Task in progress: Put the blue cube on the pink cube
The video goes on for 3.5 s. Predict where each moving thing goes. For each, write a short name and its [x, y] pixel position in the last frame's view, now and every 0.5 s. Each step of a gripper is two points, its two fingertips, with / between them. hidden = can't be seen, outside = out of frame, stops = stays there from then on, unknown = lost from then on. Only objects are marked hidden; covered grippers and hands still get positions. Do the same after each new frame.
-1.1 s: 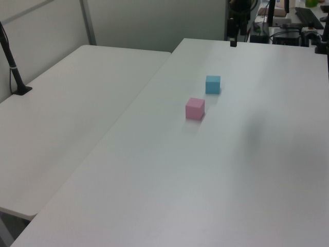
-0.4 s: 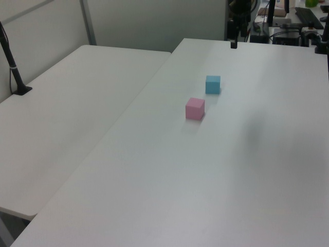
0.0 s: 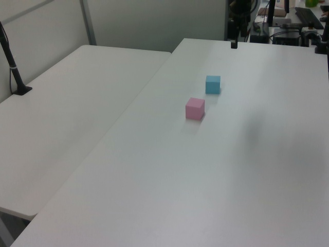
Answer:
blue cube: [213, 85] [213, 85] [213, 85] [210, 83] [202, 80] [194, 92] [193, 97] [193, 97]
gripper: [243, 38]/[234, 49] [235, 44]/[226, 54] [224, 73]/[216, 83] [217, 80]/[211, 88] [204, 74]/[199, 80] [196, 89]/[190, 95] [201, 79]/[192, 91] [238, 37]/[228, 48]

